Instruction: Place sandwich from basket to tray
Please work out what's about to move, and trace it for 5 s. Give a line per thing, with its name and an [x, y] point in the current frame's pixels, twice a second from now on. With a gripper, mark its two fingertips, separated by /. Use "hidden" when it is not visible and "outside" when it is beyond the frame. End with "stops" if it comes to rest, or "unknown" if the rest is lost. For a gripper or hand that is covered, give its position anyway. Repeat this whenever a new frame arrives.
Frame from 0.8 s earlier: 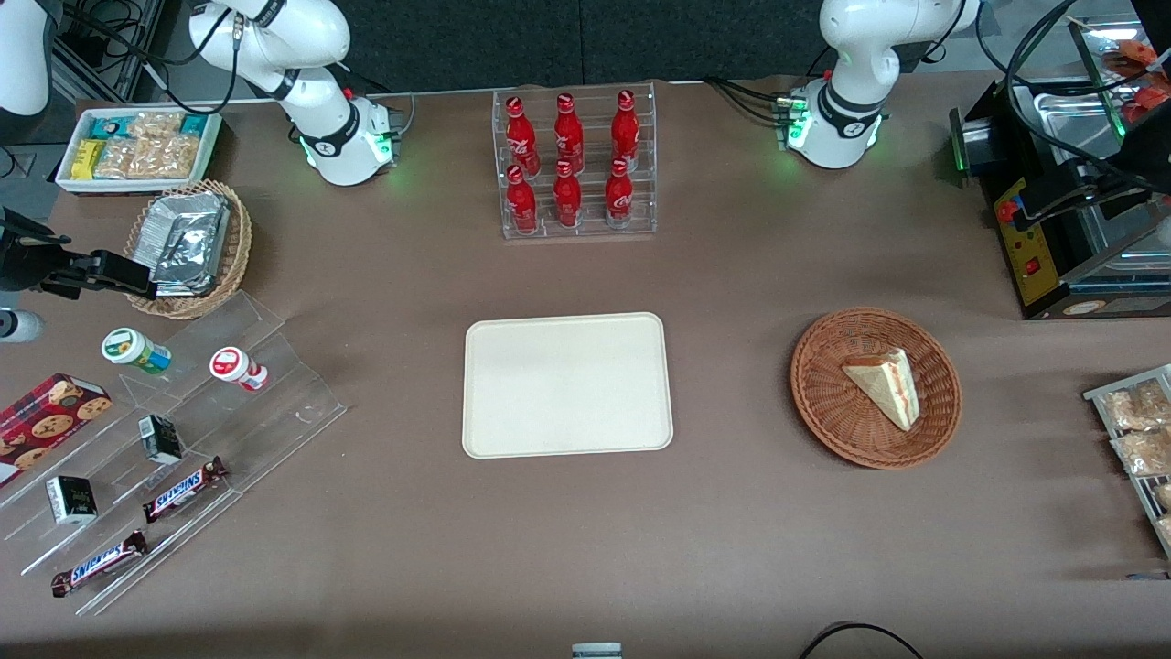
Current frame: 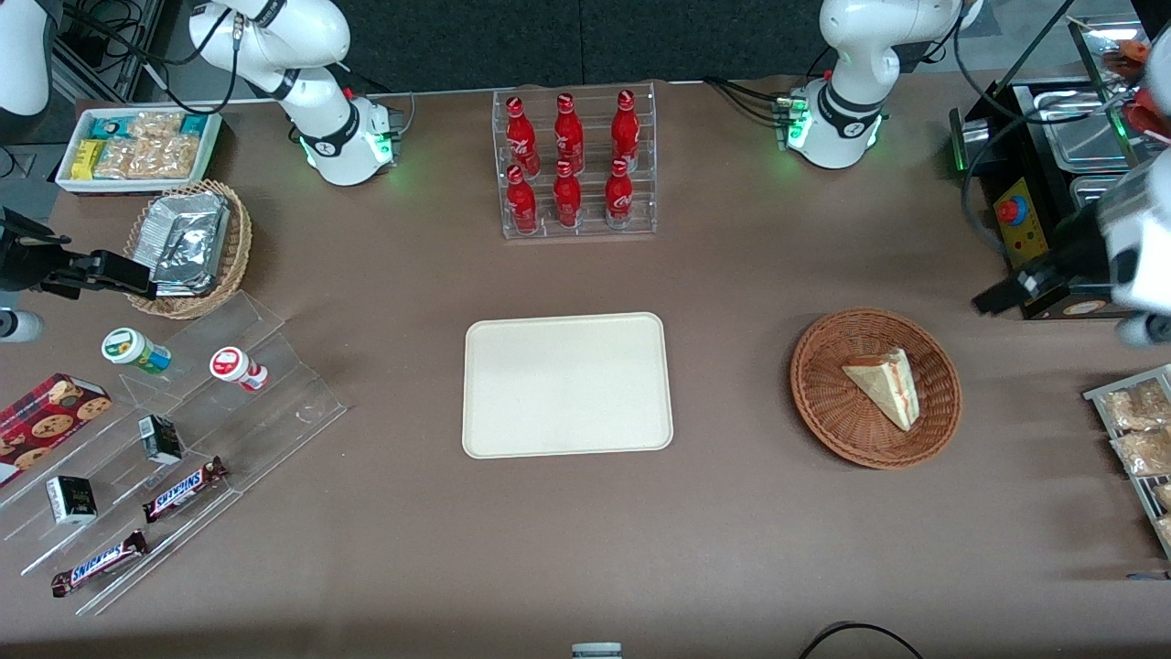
triangular sandwich: [886, 384] [886, 384] [886, 384] [886, 384] [886, 384] [886, 384] [888, 387] [882, 377] [806, 380] [693, 383] [640, 386]
gripper: [980, 305]/[1037, 269] [916, 374]/[944, 327] [886, 375]/[910, 332] [881, 379]/[908, 338] [880, 382]/[909, 344] [871, 385]/[899, 349] [878, 376]/[890, 361] [885, 360]/[892, 352] [812, 349]/[822, 342] [678, 348]/[686, 346] [629, 352]/[637, 351]

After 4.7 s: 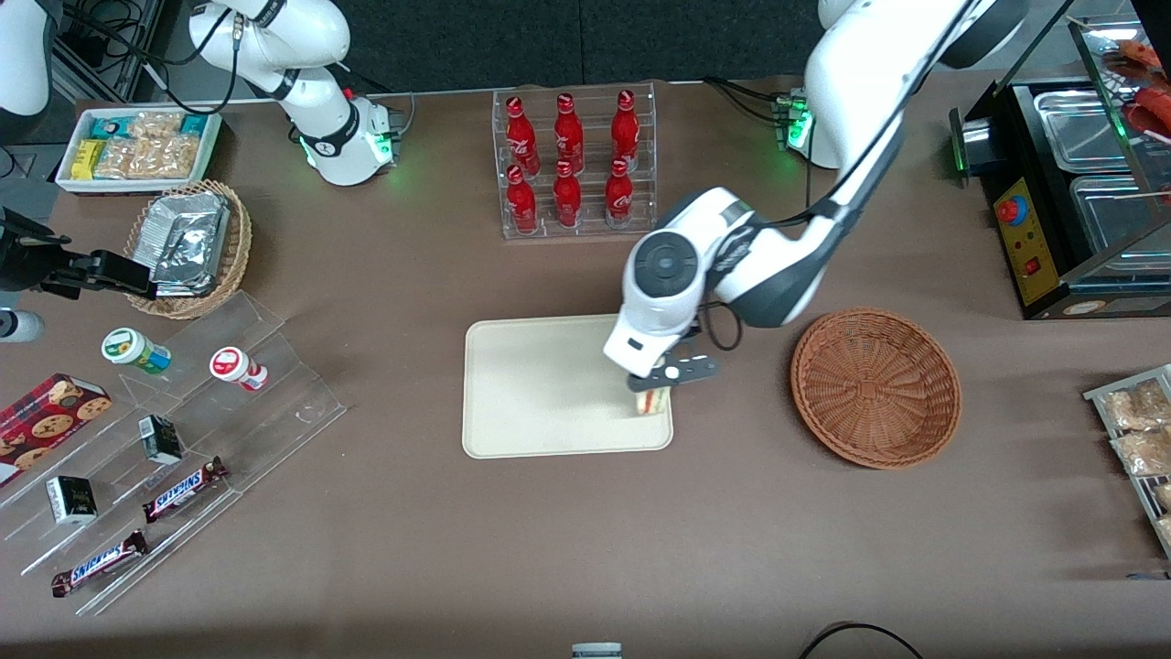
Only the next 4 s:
triangular sandwich: [650, 383] [635, 388] [621, 393] [608, 388] stops
gripper: [650, 349]/[659, 347] [628, 361]/[635, 360] [619, 369]/[626, 367] [601, 359]/[608, 358] [590, 363]/[623, 355] [593, 380]/[644, 360] [735, 367]/[790, 331] [882, 324]/[950, 292] [991, 252]/[1070, 233]

